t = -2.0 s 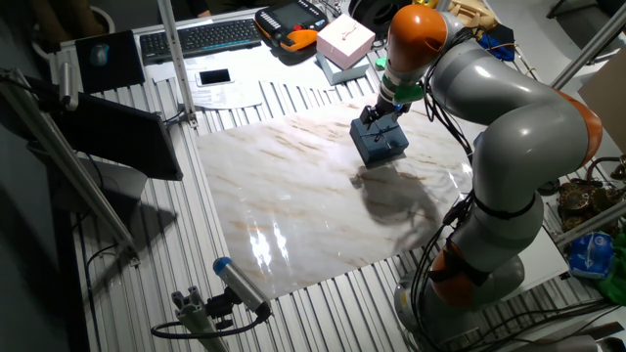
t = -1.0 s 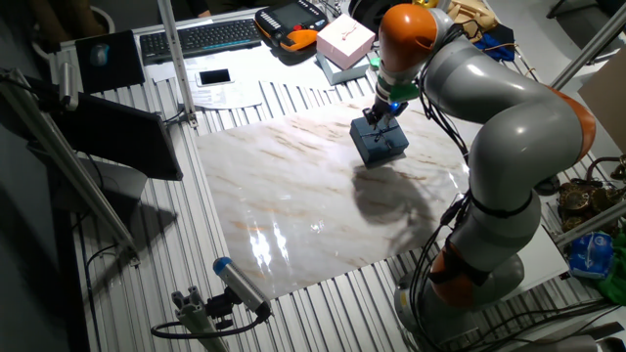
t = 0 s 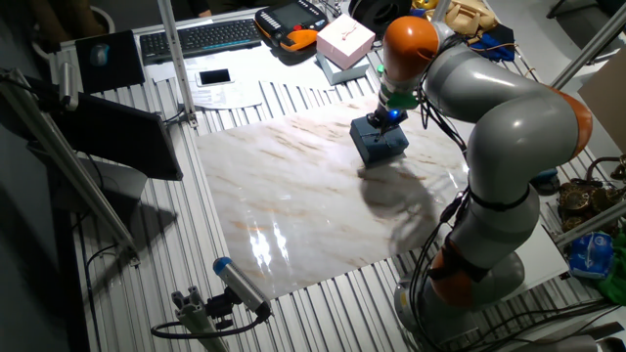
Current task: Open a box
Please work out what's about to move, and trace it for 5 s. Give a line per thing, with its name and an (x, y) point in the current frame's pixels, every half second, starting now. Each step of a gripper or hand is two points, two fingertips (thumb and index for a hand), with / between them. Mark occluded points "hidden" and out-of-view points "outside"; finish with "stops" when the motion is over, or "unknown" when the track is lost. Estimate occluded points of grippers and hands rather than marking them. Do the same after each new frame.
gripper: (380, 133)/(380, 133) (383, 136)/(383, 136) (383, 137)/(383, 137) (386, 133)/(386, 133) (385, 133)/(385, 133) (386, 133)/(386, 133) (386, 133)/(386, 133) (384, 132)/(385, 132) (379, 129)/(388, 134) stops

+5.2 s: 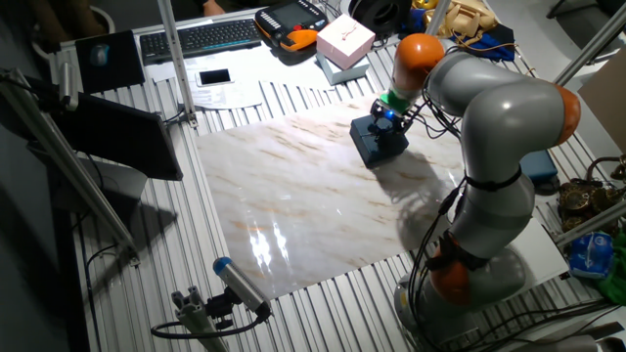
gripper: (374, 123)/(390, 134) (374, 126)/(387, 135) (374, 129)/(385, 137) (376, 130)/(385, 136) (377, 133)/(380, 135) (379, 134)/(381, 136) (381, 132)/(383, 134) (384, 131)/(385, 132) (383, 128)/(384, 129) (380, 128)/(382, 129) (376, 129)/(378, 130)

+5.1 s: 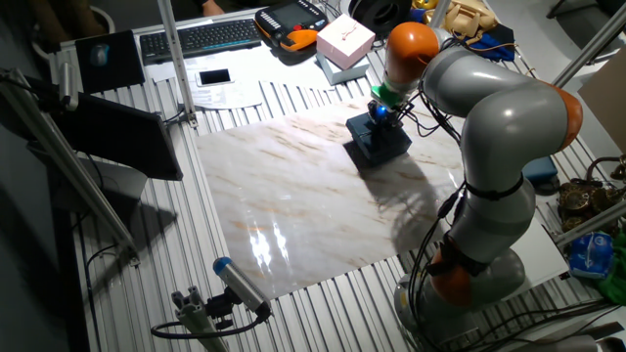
dark blue box lid with bow: (377, 133) (370, 136) (367, 139) (368, 139) (368, 138) (368, 140) (368, 141) (365, 138) (353, 134) (339, 130) (336, 132)
gripper: (376, 129)/(377, 130) (370, 133)/(372, 135) (369, 136)/(370, 137) (369, 136)/(370, 137) (369, 136)/(370, 137) (369, 135)/(371, 136) (369, 136)/(371, 136) (365, 132)/(367, 133) (352, 126)/(354, 126) (339, 126)/(341, 126) (333, 128)/(335, 128)

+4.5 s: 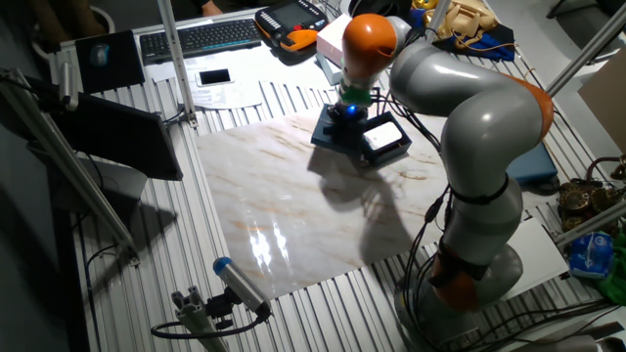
dark blue box lid with bow: (339, 130) (336, 132) (332, 135) (333, 143) (334, 148) (334, 154) stops
gripper: (339, 126)/(341, 126) (333, 128)/(335, 128) (332, 133)/(334, 132) (332, 139)/(334, 138) (335, 142)/(337, 141) (334, 151)/(336, 150) (334, 152)/(335, 151) (333, 152)/(335, 152) (333, 154)/(335, 153) (332, 154)/(336, 152) (332, 153)/(338, 149)

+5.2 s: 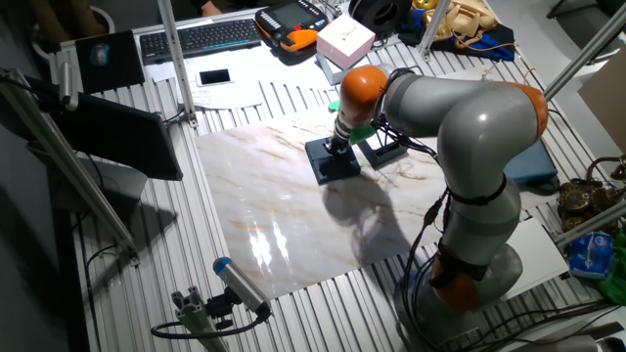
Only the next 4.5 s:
human hand: (203, 13)/(211, 15) (203, 13)/(211, 15) (203, 13)/(211, 15) (203, 13)/(211, 15) (203, 14)/(211, 15) (203, 13)/(211, 15) (203, 13)/(211, 15) (204, 14)/(212, 16) (210, 21)/(218, 23) (214, 26)/(223, 29)
gripper: (332, 151)/(339, 148) (338, 139)/(339, 138) (344, 128)/(344, 128) (345, 124)/(345, 124) (345, 124)/(345, 124) (345, 124)/(345, 124) (342, 116)/(342, 116) (336, 116)/(336, 116) stops

